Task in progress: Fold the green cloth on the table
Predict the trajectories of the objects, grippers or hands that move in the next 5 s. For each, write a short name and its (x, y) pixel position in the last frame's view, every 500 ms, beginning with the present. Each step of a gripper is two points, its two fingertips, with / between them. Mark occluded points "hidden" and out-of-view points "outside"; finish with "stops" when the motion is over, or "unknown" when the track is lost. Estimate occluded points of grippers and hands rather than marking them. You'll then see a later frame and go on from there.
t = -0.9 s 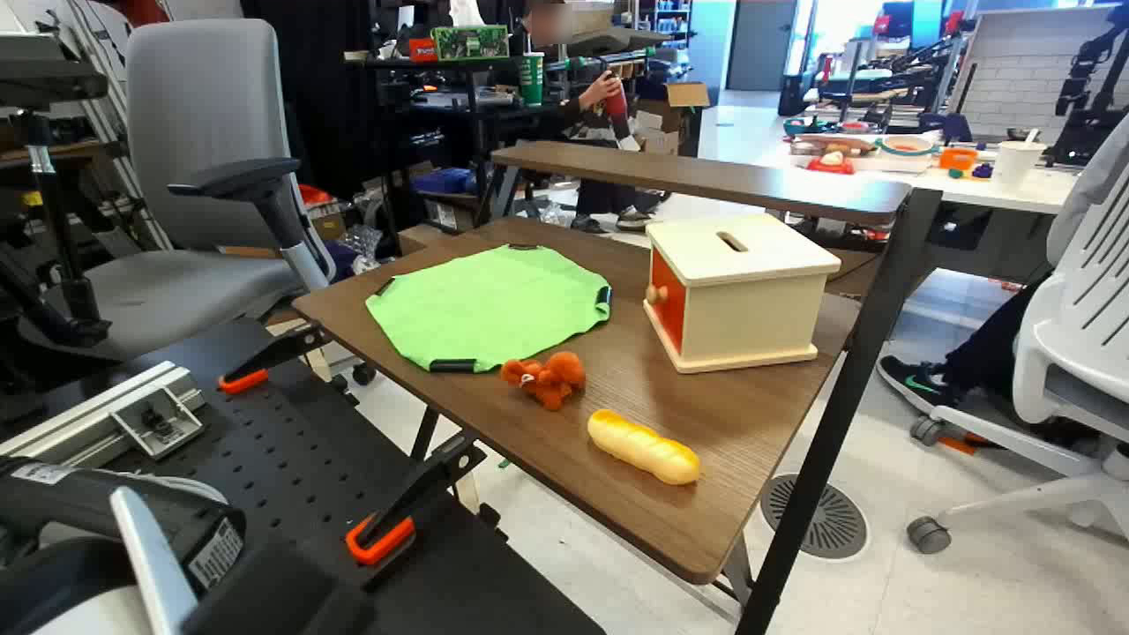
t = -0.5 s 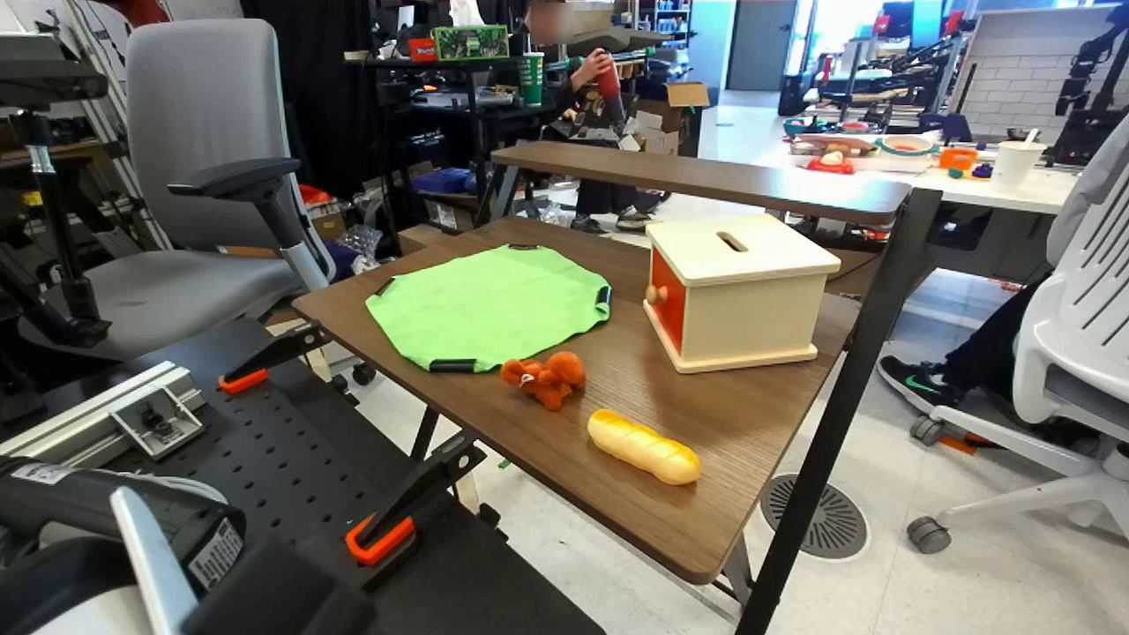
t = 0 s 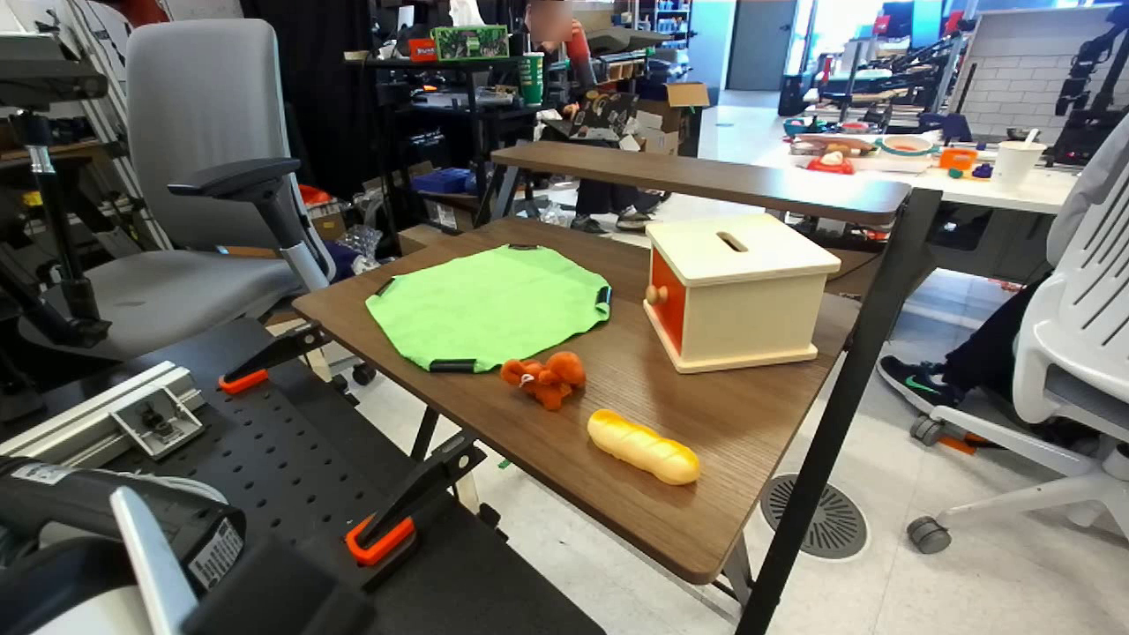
green cloth: (490, 307) (490, 307) (490, 307) (490, 307) (490, 307) (489, 306) (484, 304) (478, 303) (468, 295) (456, 276) (461, 276)
gripper: outside (214, 1)/(147, 14) (288, 182)/(223, 174) (342, 259)/(285, 252) (367, 283)/(316, 279) (396, 284)/(345, 285) (398, 295)/(358, 296) (390, 293)/(379, 294) (391, 280)/(385, 280) (402, 215)/(396, 215) (462, 208)/(456, 207)

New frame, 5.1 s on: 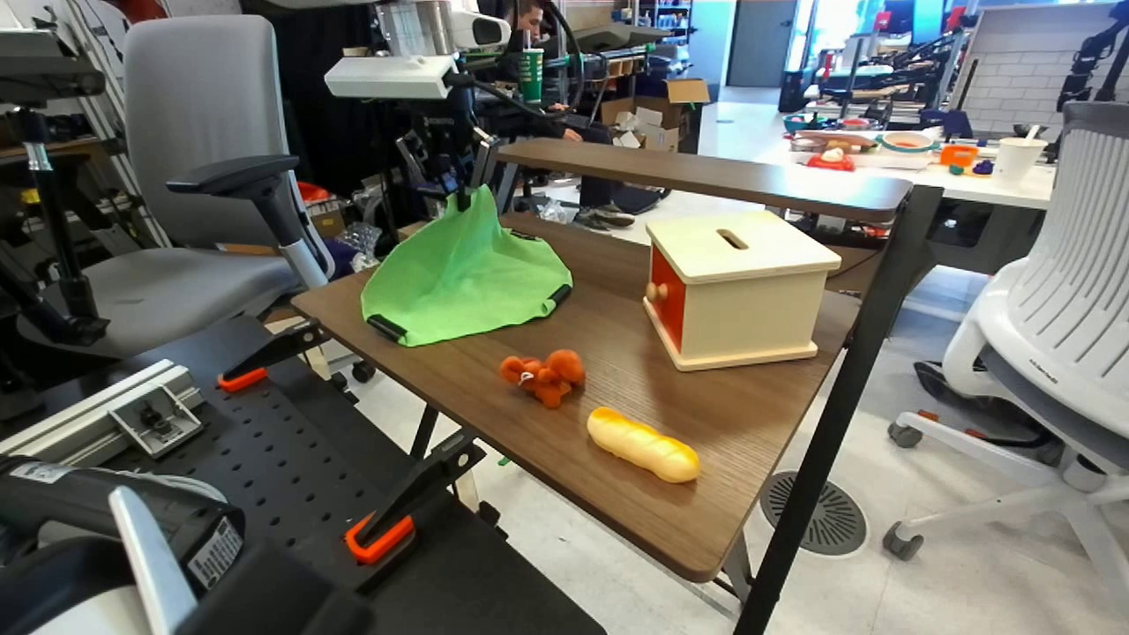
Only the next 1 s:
green cloth: (462, 277) (475, 292) (478, 296)
gripper: (469, 212)/(463, 211) (501, 258)/(495, 257) (516, 289)/(510, 287)

